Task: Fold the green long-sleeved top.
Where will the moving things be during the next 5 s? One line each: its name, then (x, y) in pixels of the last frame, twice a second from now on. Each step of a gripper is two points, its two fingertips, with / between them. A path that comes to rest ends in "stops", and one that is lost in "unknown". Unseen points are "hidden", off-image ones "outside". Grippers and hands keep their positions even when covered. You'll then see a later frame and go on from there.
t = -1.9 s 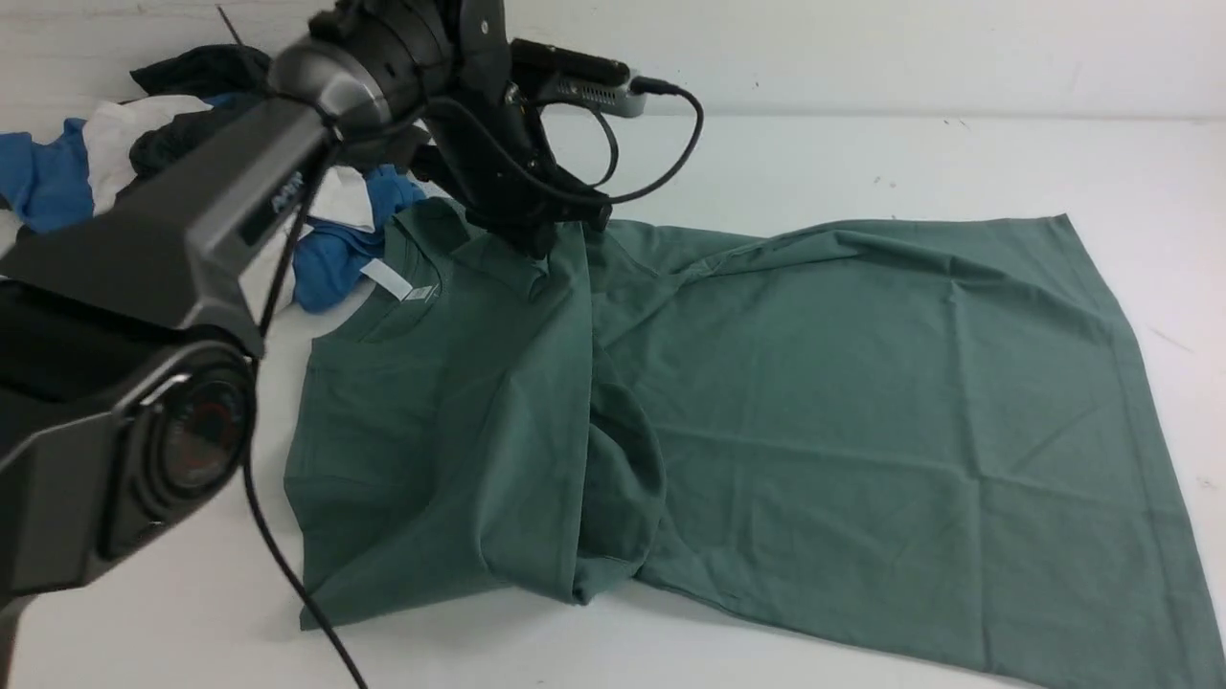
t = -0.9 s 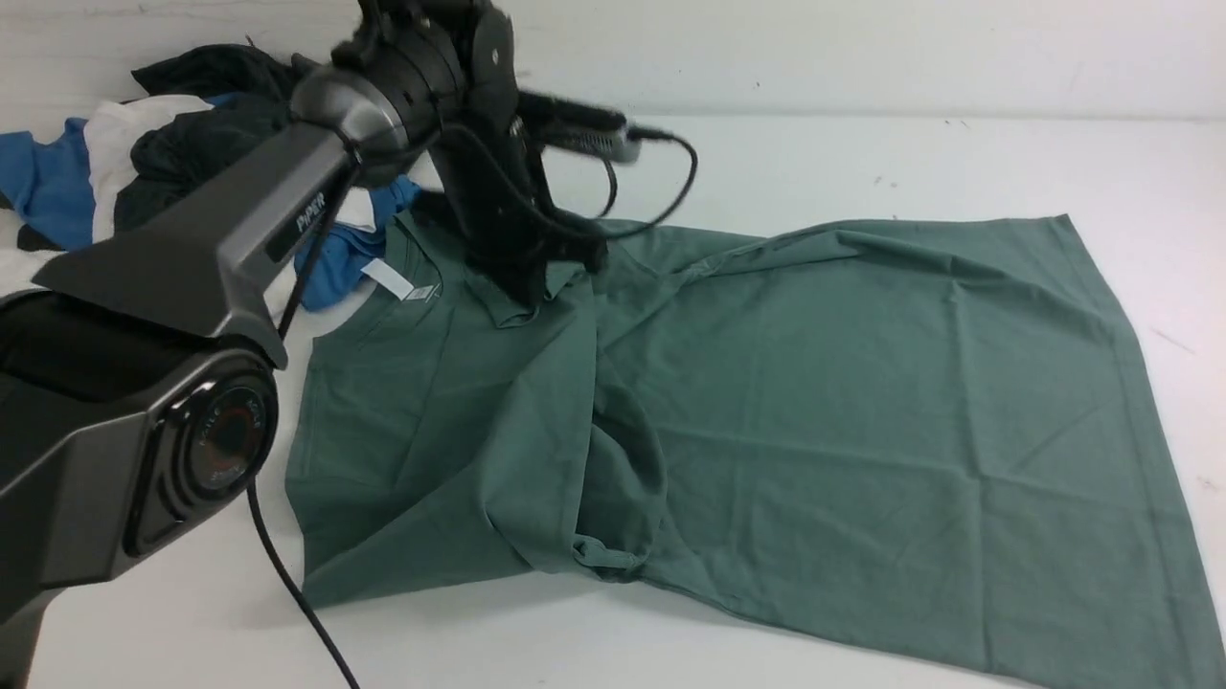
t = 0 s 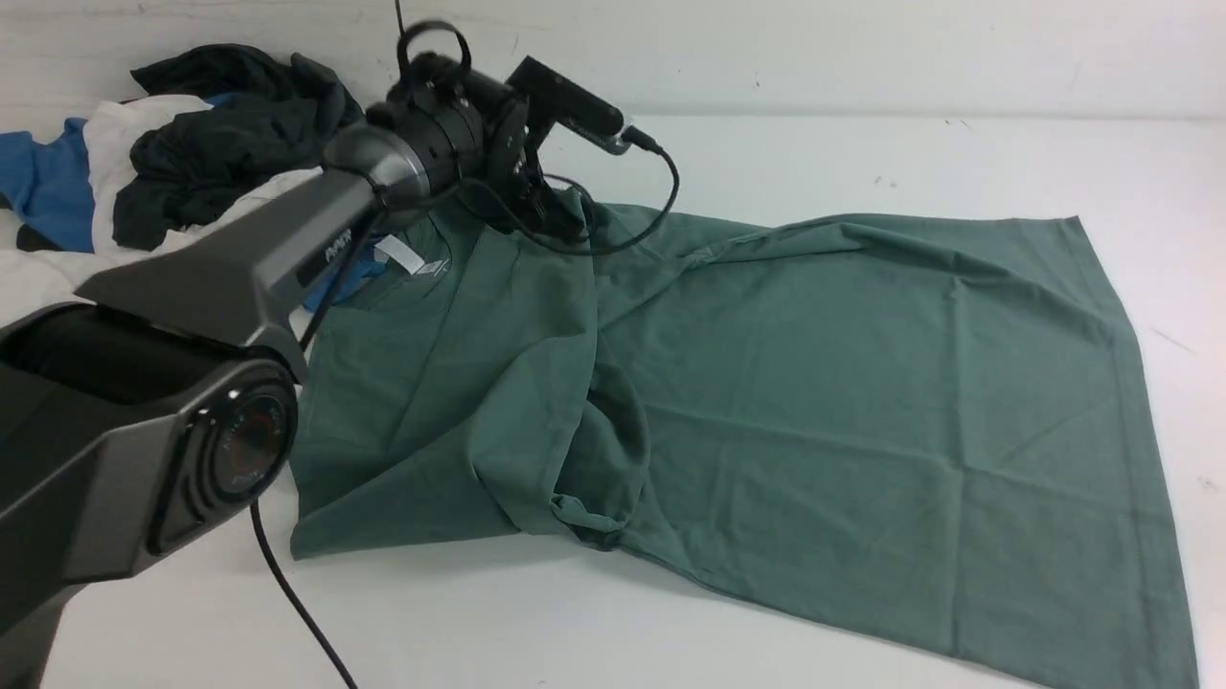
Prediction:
green long-sleeved top: (766, 410) (766, 410) (759, 411) (760, 417) (762, 423) (762, 425) (760, 423) (772, 426) (840, 445) (911, 471) (820, 482)
robot's left gripper: (515, 206)/(515, 206) (372, 310)/(374, 311) (499, 510)/(501, 510) (522, 544)/(523, 545) (398, 516)/(400, 517) (282, 480)/(284, 481) (292, 479)/(294, 479) (295, 471)/(297, 471) (230, 423)/(232, 423) (202, 412)/(205, 412) (203, 413)/(205, 413)
robot's right gripper: outside outside outside outside outside (1151, 483)/outside (1104, 453)/(1199, 468) (1052, 426)/(1071, 431) outside (1217, 191)/(1222, 193) (665, 304)/(670, 305)

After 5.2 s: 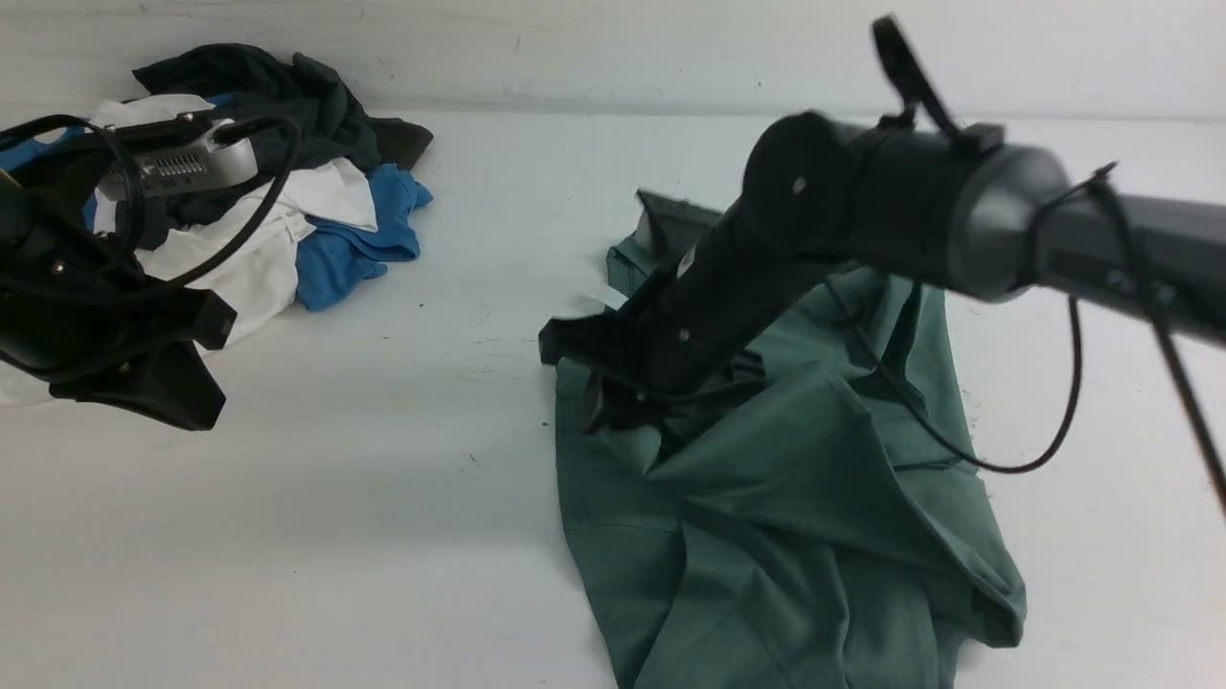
green long-sleeved top: (784, 486) (784, 478) (784, 478) (784, 477) (784, 472) (844, 450) (916, 457) (939, 469) (939, 469) (939, 469) (926, 464)
robot's left gripper: (205, 413)/(207, 413) (208, 412)/(210, 412) (209, 412)/(211, 412) (209, 412)/(211, 412) (209, 411)/(211, 411) (209, 412)/(211, 412) (209, 412)/(212, 412) (213, 396)/(215, 396) (415, 463)/(428, 462) (576, 524)/(628, 523) (594, 490)/(596, 490)
robot's right gripper: (580, 414)/(600, 416) (661, 291)/(739, 294) (877, 344)/(957, 341) (868, 454)/(939, 449) (919, 366)/(923, 366) outside outside outside outside outside (1186, 687)/outside

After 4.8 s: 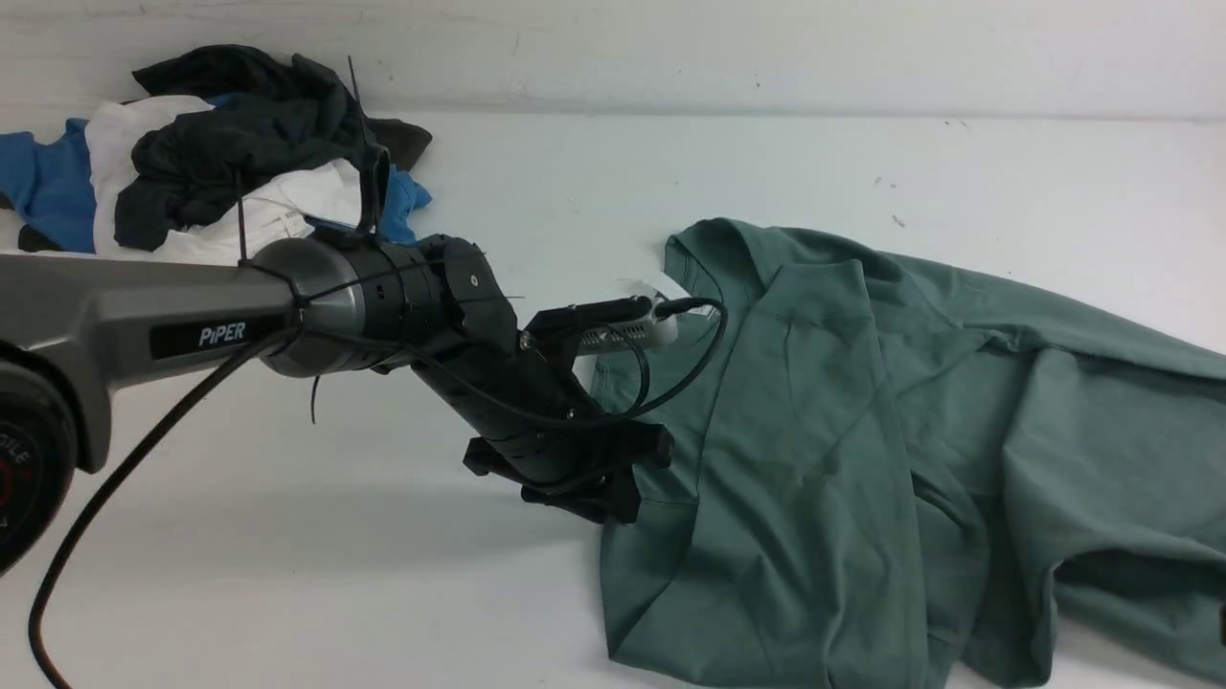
green long-sleeved top: (943, 469) (900, 455) (900, 455) (904, 459) (915, 472) (923, 482) (923, 482) (923, 482) (923, 482) (920, 484) (911, 489)
robot's left gripper: (614, 516)/(639, 516) (432, 398)/(432, 398) (442, 386)/(442, 386) (450, 387)/(451, 386) (459, 397)/(459, 397) (483, 423)/(487, 422) (509, 467)/(557, 466) (573, 506)/(615, 495) (526, 442)/(553, 440) (563, 454)/(606, 454) (570, 457)/(571, 457)
robot's right gripper: outside outside (1053, 643)/(1136, 639) outside outside outside outside outside outside outside outside

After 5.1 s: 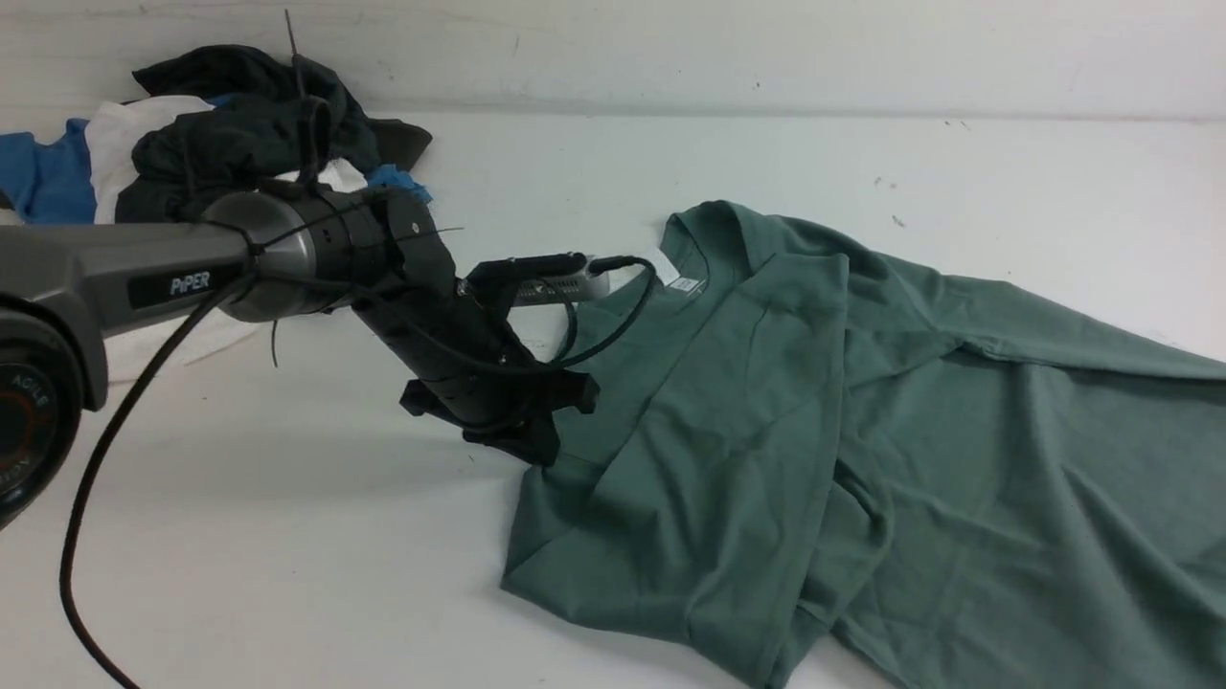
green long-sleeved top: (910, 490) (728, 493) (680, 494) (673, 482) (648, 483) (617, 490) (586, 497) (581, 498) (618, 479) (619, 478) (602, 484)
robot's left gripper: (543, 457)/(545, 457) (291, 456)/(293, 456) (268, 440)/(269, 440) (268, 440)/(270, 440) (271, 448)/(272, 448) (206, 396)/(207, 396) (176, 390)/(177, 390) stops
robot's right gripper: outside outside outside (1093, 686)/(1099, 680) outside (1147, 623)/outside (1068, 583)/(1168, 607) (1020, 493)/(1102, 509) (1093, 361)/(1098, 361) (1009, 304)/(1027, 301) (1008, 279)/(1074, 278)

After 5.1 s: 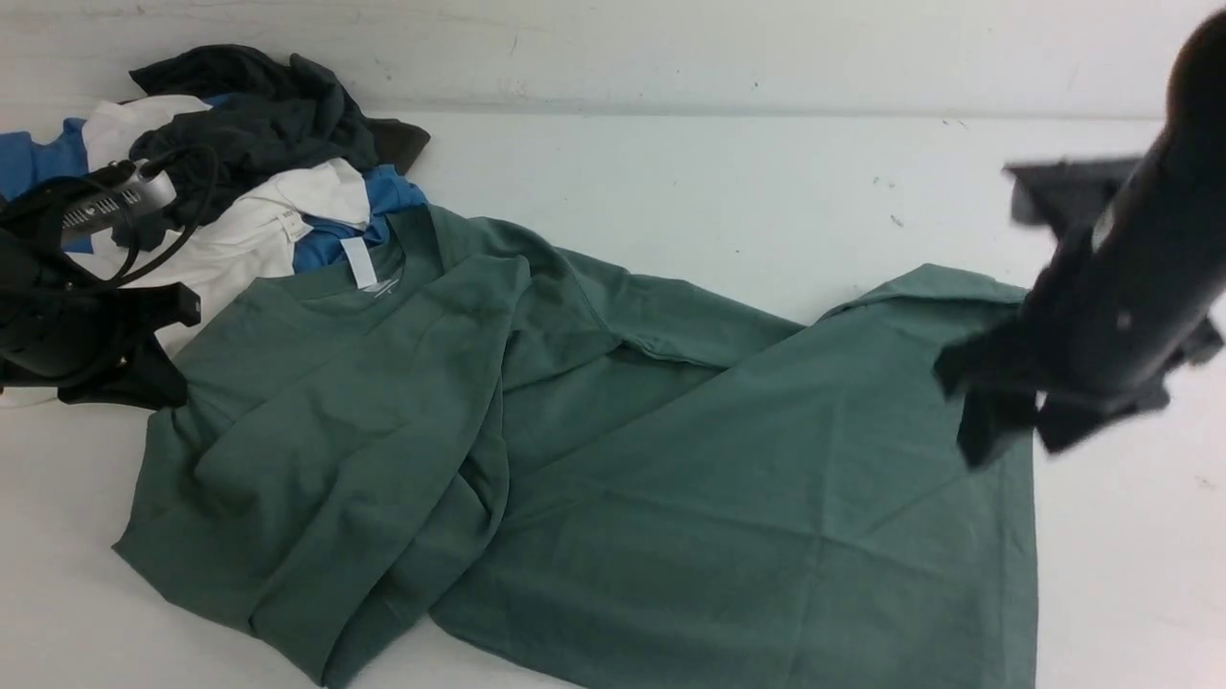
robot's right gripper: (972, 466)/(1038, 455) outside outside outside outside outside outside (1056, 620)/(1122, 587) outside outside outside

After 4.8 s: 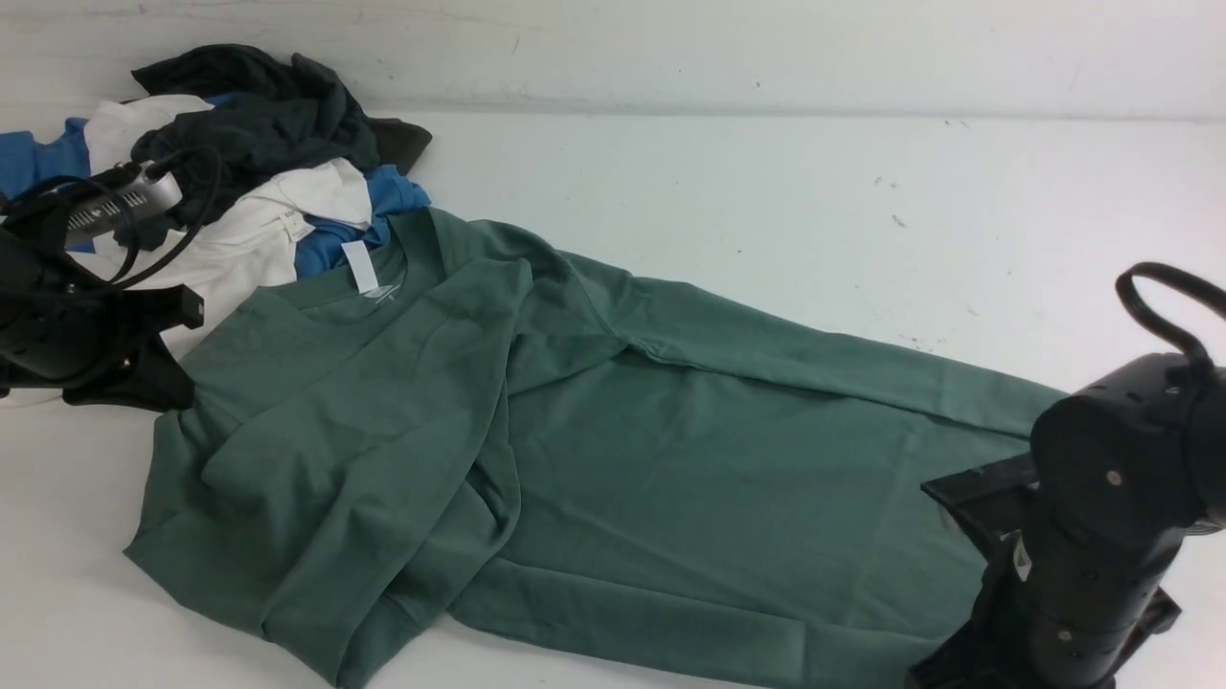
green long-sleeved top: (603, 477) (586, 477) (569, 478) (552, 478) (552, 478) (554, 483) (556, 486) (556, 486) (556, 486) (560, 488) (590, 517)
robot's left gripper: (185, 394)/(187, 394) (133, 367)/(135, 367) (135, 388)/(136, 388) (135, 388)/(136, 388) (135, 387)/(136, 387) (60, 386)/(87, 382) (24, 677)/(83, 661) (26, 659)/(83, 641) (52, 664)/(99, 649) (76, 638)/(77, 638) (28, 600)/(29, 599)
robot's right gripper: outside outside outside outside (931, 666)/(942, 664) (968, 671)/(974, 670) (969, 672)/(975, 670) (971, 674)/(977, 672) (971, 674)/(977, 672) outside outside

